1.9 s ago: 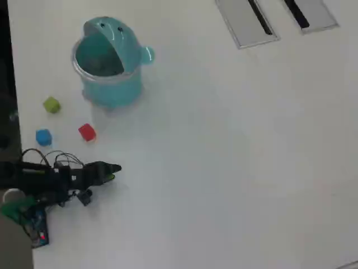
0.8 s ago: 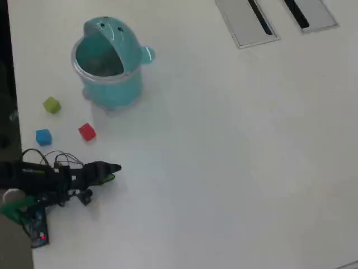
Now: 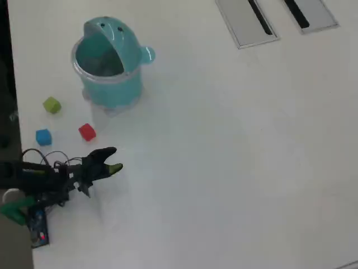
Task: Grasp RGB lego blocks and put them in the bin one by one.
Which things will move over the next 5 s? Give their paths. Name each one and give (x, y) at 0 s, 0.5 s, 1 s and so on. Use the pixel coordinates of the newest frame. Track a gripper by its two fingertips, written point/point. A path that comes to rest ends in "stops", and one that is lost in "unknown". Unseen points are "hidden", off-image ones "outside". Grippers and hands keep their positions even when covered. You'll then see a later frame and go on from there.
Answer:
red block: (87, 132) (87, 132) (87, 132) (87, 132) (87, 132) (87, 132) (87, 132) (88, 131) (88, 131) (88, 127) (81, 111)
gripper: (119, 153)/(121, 163) (110, 139)/(116, 149) (111, 130)/(117, 140) (109, 113)/(116, 123) (84, 110)/(94, 114) (83, 118)/(93, 121) (82, 125)/(92, 127) (81, 129)/(91, 131) (84, 135)/(93, 137) (86, 128)/(95, 130) (88, 126)/(94, 127)

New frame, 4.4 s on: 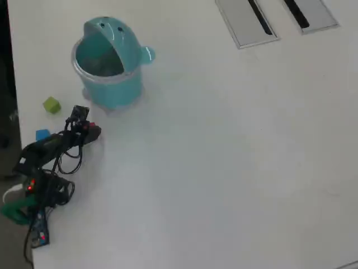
red block: (89, 130) (83, 114) (76, 98) (70, 79) (75, 63) (84, 53) (102, 58) (121, 71) stops
gripper: (86, 128)/(95, 129) (90, 127)/(95, 128) (78, 108)/(84, 109) (68, 77)/(75, 79) (72, 50)/(79, 52) (85, 45)/(92, 46) (88, 46)/(96, 47) (65, 54)/(76, 54) (51, 78)/(61, 76) (46, 95)/(56, 91) (48, 105)/(56, 100)

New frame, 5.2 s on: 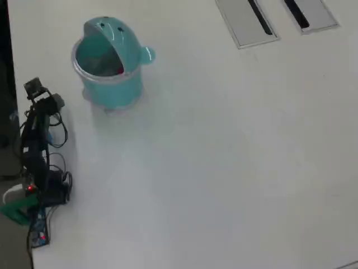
green block: hidden hidden (52, 105) (52, 103) (52, 102) hidden (53, 101) (52, 94) (53, 82) (58, 62) (72, 47)
gripper: (48, 108)/(57, 103) (48, 107)/(56, 102) (50, 107)/(59, 102) (56, 110)/(61, 108) (52, 108)/(59, 105) (53, 103)/(62, 99) (55, 102)/(61, 100) (52, 98)/(58, 97) (50, 83)/(57, 83) (47, 50)/(55, 50) (71, 46)/(78, 46)

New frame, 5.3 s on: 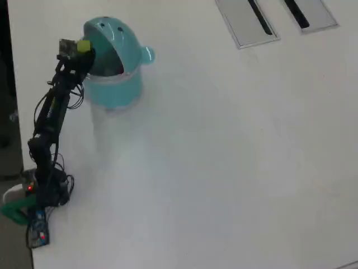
green block: (83, 47) (103, 72) hidden hidden hidden hidden hidden hidden hidden hidden hidden
blue block: hidden hidden hidden hidden hidden hidden hidden (43, 136) (44, 135) (45, 132) (49, 117)
gripper: (82, 46)/(89, 47) (83, 48)/(92, 47) (65, 45)/(74, 44) (51, 78)/(62, 76) (41, 101)/(52, 98) (37, 126)/(48, 122) (38, 138)/(49, 133) (37, 142)/(47, 137) (38, 139)/(48, 135) (44, 136)/(50, 134) (45, 121)/(52, 120)

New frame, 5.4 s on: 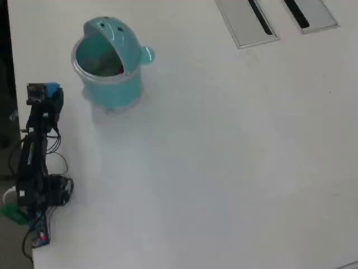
blue block: (52, 90) (64, 65) (79, 54) hidden hidden hidden hidden hidden hidden hidden hidden
gripper: (49, 88)/(56, 88) (67, 69)/(74, 70) (77, 47)/(84, 48) (93, 48)/(100, 49) (86, 47)/(96, 48) (80, 61)/(90, 62) (72, 62)/(84, 65) (66, 65)/(79, 71) (84, 76)/(94, 86) (108, 90)/(114, 99) (123, 131)/(127, 138)

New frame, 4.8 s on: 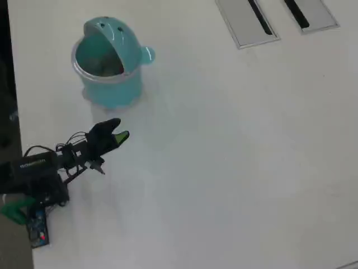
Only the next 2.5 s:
gripper: (124, 120)/(128, 128) (123, 143)/(126, 150) (115, 149)/(118, 154) (119, 153)/(120, 160) (121, 161)/(118, 167) (120, 166)/(115, 173)

